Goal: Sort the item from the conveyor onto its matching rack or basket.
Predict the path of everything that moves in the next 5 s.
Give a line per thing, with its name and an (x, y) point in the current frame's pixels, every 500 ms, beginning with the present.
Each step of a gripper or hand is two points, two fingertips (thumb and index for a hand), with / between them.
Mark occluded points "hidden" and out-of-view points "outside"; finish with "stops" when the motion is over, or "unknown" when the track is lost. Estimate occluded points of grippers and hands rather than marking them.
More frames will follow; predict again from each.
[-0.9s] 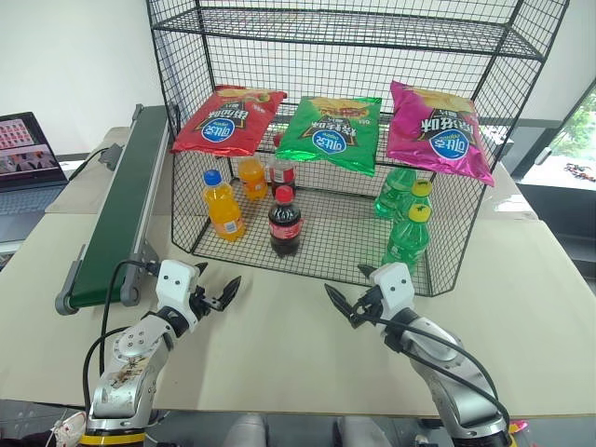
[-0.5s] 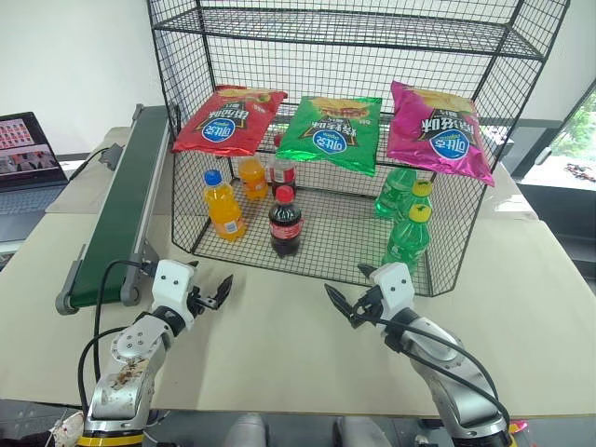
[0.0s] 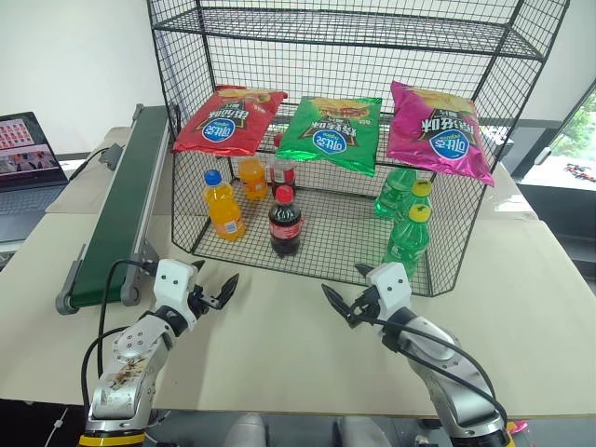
green soda bottle with yellow cap: (407, 240) (407, 240) (311, 189) (215, 139) (136, 100) (122, 113) (117, 130) (105, 157) (89, 191) (73, 224) (93, 238)
left gripper: (239, 273)/(205, 260) (240, 269)/(206, 256) (240, 270)/(206, 257) (240, 272)/(206, 258) (240, 273)/(207, 259) (175, 240)/(132, 231) (99, 229)/(48, 238) (99, 224)/(49, 233) (95, 222)/(51, 232) (92, 220)/(52, 230) (121, 224)/(87, 224)
right gripper: (321, 284)/(355, 264) (320, 282)/(354, 264) (319, 282)/(353, 263) (318, 283)/(352, 263) (318, 283)/(351, 263) (304, 270)/(327, 234) (256, 256)/(264, 200) (246, 254)/(250, 193) (244, 253)/(249, 191) (242, 252)/(247, 190) (264, 266)/(270, 213)
human hand: outside (410, 198)/(432, 187) (309, 154)/(330, 139) (209, 110)/(227, 91) (125, 73)/(142, 49) outside outside outside outside outside outside

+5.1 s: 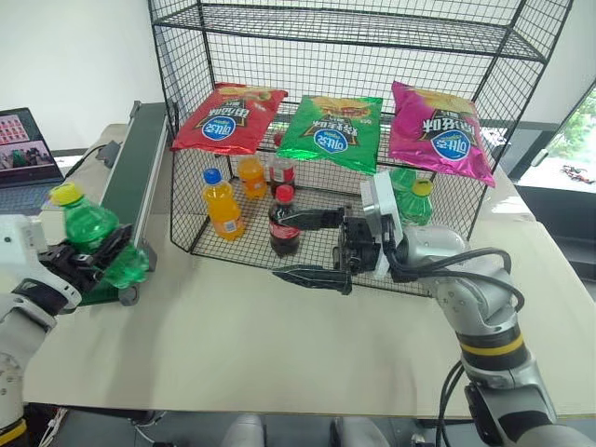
green soda bottle with yellow cap: (101, 238) (236, 231) (263, 242) (264, 251) (302, 243) (363, 239) (402, 239) stops
left gripper: (131, 225)/(99, 222) (266, 237)/(244, 222) (293, 251)/(275, 233) (296, 257)/(277, 237) (252, 271)/(247, 250) (283, 281)/(271, 250) (298, 288)/(284, 251) (295, 291)/(280, 256) (294, 294)/(278, 259) (283, 287)/(260, 260) (262, 281)/(230, 265)
right gripper: (271, 271)/(277, 221) (264, 282)/(268, 246) (250, 290)/(263, 255) (251, 294)/(264, 263) (283, 277)/(297, 255) (342, 257)/(374, 248) (382, 248)/(421, 247) (379, 239)/(428, 244) (381, 249)/(426, 249) (364, 268)/(405, 260) (328, 290)/(361, 274)

